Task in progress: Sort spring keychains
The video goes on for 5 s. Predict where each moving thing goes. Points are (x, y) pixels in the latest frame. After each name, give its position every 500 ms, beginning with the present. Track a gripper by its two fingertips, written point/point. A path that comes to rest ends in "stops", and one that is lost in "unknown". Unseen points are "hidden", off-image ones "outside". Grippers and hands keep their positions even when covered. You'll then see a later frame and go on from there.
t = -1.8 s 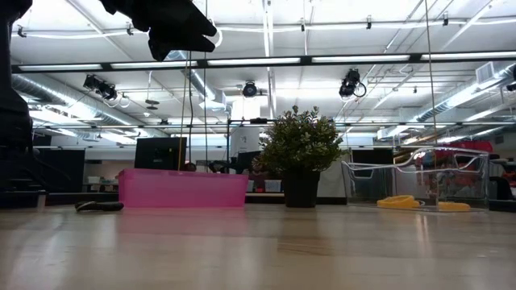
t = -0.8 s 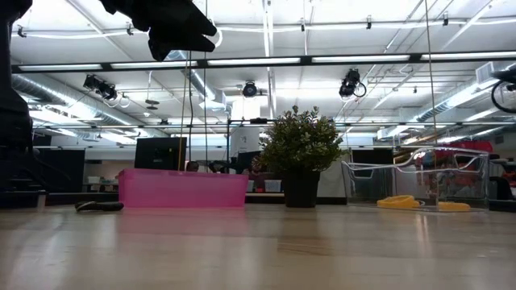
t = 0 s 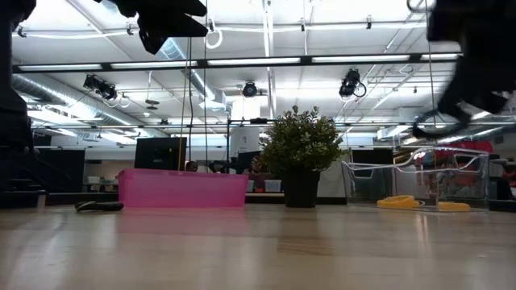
black spring coil keychain: (440, 125) (369, 24) hidden hidden hidden hidden hidden hidden (241, 29) (203, 95) (186, 122)
left gripper: (209, 32)/(207, 11) (222, 10)/(219, 2) outside outside outside outside outside outside (252, 36)/(252, 31) (211, 103)/(213, 99) (193, 129)/(195, 126)
right gripper: (439, 110)/(437, 106) outside outside outside outside outside outside outside (313, 4)/(320, 1) (308, 24)/(316, 4) (306, 44)/(311, 24)

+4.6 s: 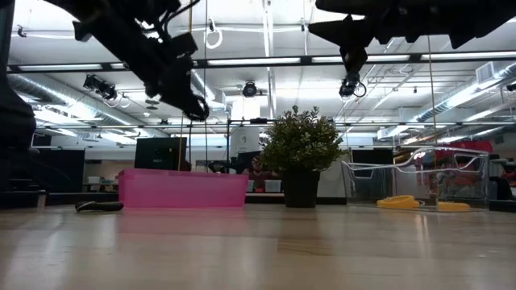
black spring coil keychain: (196, 108) (184, 126) hidden hidden hidden hidden hidden hidden hidden hidden hidden
left gripper: (203, 116)/(205, 113) (190, 132)/(193, 130) (189, 134)/(192, 130) (189, 135)/(191, 130) (195, 130)/(200, 124) (201, 125)/(208, 117) (199, 121)/(206, 113) (202, 118)/(209, 109) (205, 114)/(212, 106) stops
right gripper: (307, 28)/(315, 5) (306, 48)/(310, 28) (306, 50)/(310, 32) (306, 53)/(310, 35) outside outside outside outside outside outside outside

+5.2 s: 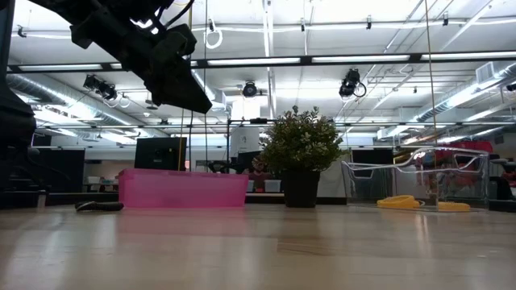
black spring coil keychain: hidden hidden (341, 39) (312, 39) (306, 20) (299, 25) (291, 30) (285, 35) (285, 37) stops
left gripper: (205, 114)/(212, 106) (205, 114)/(212, 105) (214, 93)/(217, 82) (225, 48)/(227, 34) (247, 28)/(250, 15) (257, 25)/(261, 13) (268, 22)/(271, 10) (277, 21)/(280, 10) (279, 27)/(281, 18) (282, 33)/(282, 27) (283, 38)/(283, 34)
right gripper: outside outside (343, 44)/(342, 39) (314, 43)/(313, 38) (308, 23)/(307, 18) (301, 27)/(300, 23) (293, 32)/(293, 28) (287, 36)/(287, 32) stops

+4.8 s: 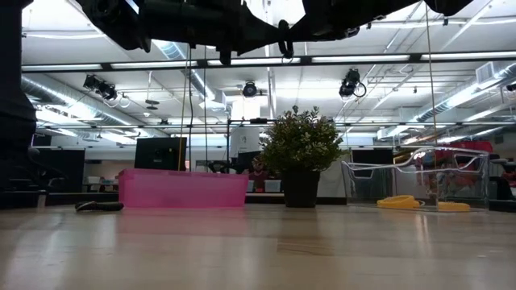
black spring coil keychain: (285, 40) (286, 44) (273, 49) (246, 74) (215, 103) (199, 122) hidden hidden hidden hidden hidden
left gripper: (283, 37)/(283, 32) (283, 39)/(283, 36) (268, 48)/(268, 45) (241, 72)/(242, 69) (211, 101)/(213, 97) (197, 116)/(200, 113) (196, 120)/(200, 116) (197, 120)/(201, 117) (192, 116)/(197, 112) (184, 100)/(190, 94) (183, 85)/(188, 76)
right gripper: (287, 38)/(287, 34) (287, 42)/(287, 36) (288, 48)/(287, 43) (289, 47)/(287, 42) (289, 44)/(288, 39) (289, 44)/(288, 39) (289, 45)/(288, 41) (289, 46)/(288, 41) (304, 33)/(302, 28) (330, 21)/(330, 10) (353, 32)/(360, 13)

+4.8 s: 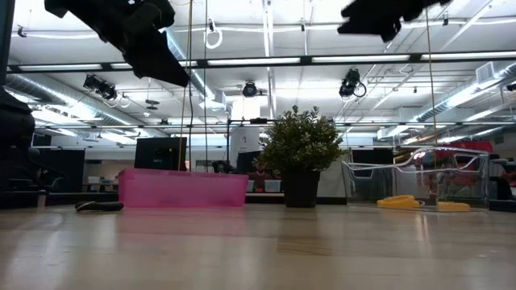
left gripper: (185, 88)/(190, 79) (180, 80)/(185, 71) (174, 70)/(176, 59) (150, 40)/(145, 23) outside outside outside outside outside outside outside
right gripper: (337, 31)/(341, 13) (378, 34)/(389, 14) (413, 31)/(428, 9) (425, 39)/(444, 17) (430, 69)/(451, 49) (431, 86)/(451, 68) stops

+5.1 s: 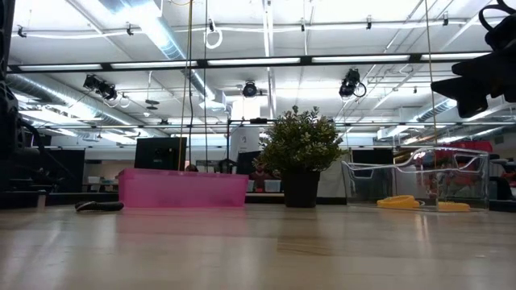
black spring coil keychain: hidden hidden hidden hidden hidden (54, 106) (144, 90) (177, 93) (168, 104) (174, 109) (183, 113)
left gripper: outside outside outside outside outside (43, 105)/(49, 101) (139, 90)/(145, 86) (174, 92)/(180, 88) (172, 101)/(178, 97) (176, 109)/(183, 106) (182, 118)/(189, 115)

